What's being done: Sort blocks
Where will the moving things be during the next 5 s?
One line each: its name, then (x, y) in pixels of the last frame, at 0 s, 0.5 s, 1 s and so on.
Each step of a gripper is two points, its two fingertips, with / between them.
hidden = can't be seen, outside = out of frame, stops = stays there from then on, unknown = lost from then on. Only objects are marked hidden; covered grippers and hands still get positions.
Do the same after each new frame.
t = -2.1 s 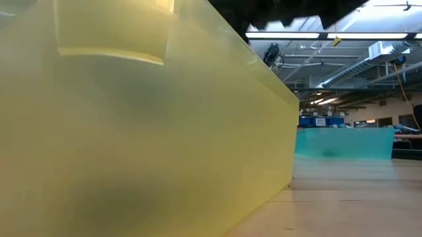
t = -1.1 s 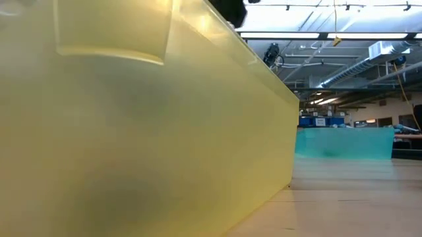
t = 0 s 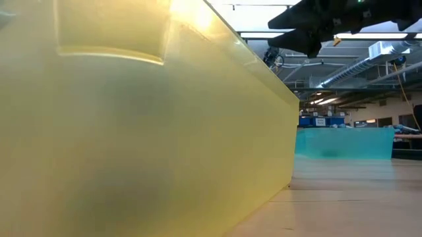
green block: hidden hidden hidden hidden hidden (235, 29) (286, 67) (315, 103) hidden hidden hidden
robot's left gripper: outside outside outside outside (67, 90)/(72, 89) (220, 38)/(225, 33) (283, 72)/(288, 66) (317, 99)/(323, 94) (313, 88)/(328, 76) (304, 54)/(314, 46) (299, 24)/(306, 16)
robot's right gripper: (269, 27)/(268, 43) (268, 26)/(268, 41) (268, 23)/(267, 38) (269, 21)/(268, 36) outside/(266, 7) outside outside outside outside outside outside

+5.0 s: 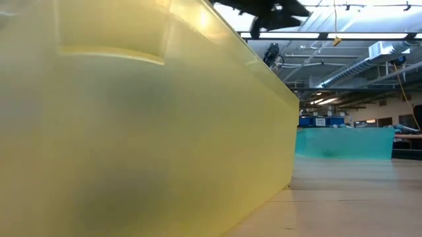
robot's left gripper: (299, 24)/(306, 16) (203, 13)/(205, 3) (150, 33)/(151, 23) (137, 21)/(138, 10) (135, 24)/(137, 13) (135, 26)/(136, 15) (135, 28)/(136, 18) (135, 28)/(136, 17) (134, 1)/outside outside outside
robot's right gripper: outside outside (231, 53)/(236, 59) (252, 127)/(254, 127) (261, 128)/(254, 122) (270, 151)/(256, 145) (272, 158)/(263, 156) (259, 141)/(255, 140) (172, 87)/(174, 88) (119, 77)/(124, 80) (109, 84)/(115, 88)

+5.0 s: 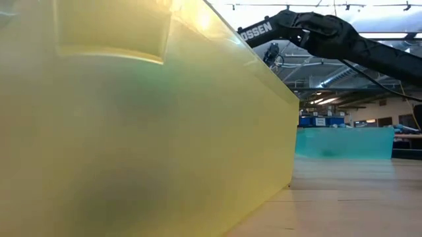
robot's left gripper: outside outside outside (131, 17)/(132, 5) (149, 71)/(154, 64) (182, 117)/(187, 114) (178, 150)/(181, 151) (172, 165)/(174, 168) (178, 139)/(179, 140) (143, 67)/(134, 60) (116, 118)/(92, 107)
robot's right gripper: (109, 84)/(115, 88) (105, 71)/(115, 80) (109, 45)/(116, 54) (175, 46)/(180, 53) (251, 39)/(254, 46) (271, 40)/(273, 48) (271, 35)/(272, 44) (271, 35)/(272, 44) (271, 34)/(272, 43) (271, 34)/(272, 43) outside/(269, 8)

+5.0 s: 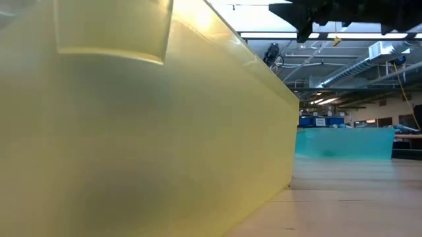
robot's left gripper: (116, 118)/(92, 107) (134, 85)/(102, 60) (64, 72)/(25, 50) outside outside outside outside outside outside outside outside
robot's right gripper: outside/(269, 8) (268, 13)/(263, 30) (251, 39)/(250, 52) (249, 111)/(248, 110) (289, 122)/(281, 121) outside/(388, 134) outside outside (356, 127)/(342, 126) (189, 53)/(191, 57) (117, 53)/(121, 57)

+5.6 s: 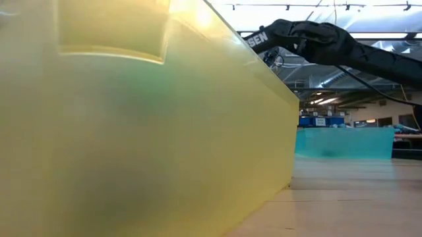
robot's left gripper: outside outside outside (134, 14)/(142, 1) (163, 80)/(169, 78) (167, 132)/(170, 132) (169, 149)/(172, 152) (169, 158)/(171, 159) (169, 152)/(171, 152) (249, 105)/(253, 102) (302, 98)/(306, 93)
robot's right gripper: (106, 88)/(111, 92) (100, 73)/(113, 87) (115, 35)/(121, 47) (207, 36)/(209, 43) (269, 12)/(268, 20) (274, 7)/(273, 15) (276, 4)/(275, 13) (277, 3)/(276, 12) outside/(280, 0) outside outside

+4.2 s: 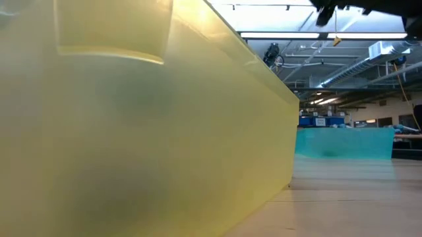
green block: hidden hidden (309, 103) (342, 150) (347, 152) (352, 153) (356, 155) stops
robot's left gripper: (196, 130)/(198, 129) (274, 99)/(278, 95) (313, 102)/(317, 97) (310, 105)/(324, 92) (290, 58)/(293, 54) (195, 15)/(196, 12) (149, 20)/(150, 17) (143, 15)/(143, 11) stops
robot's right gripper: outside outside outside outside outside (275, 3)/(275, 10) (228, 54)/(230, 58) (200, 108)/(204, 109) (192, 136)/(203, 137) (195, 155)/(207, 153) (198, 155)/(203, 154)

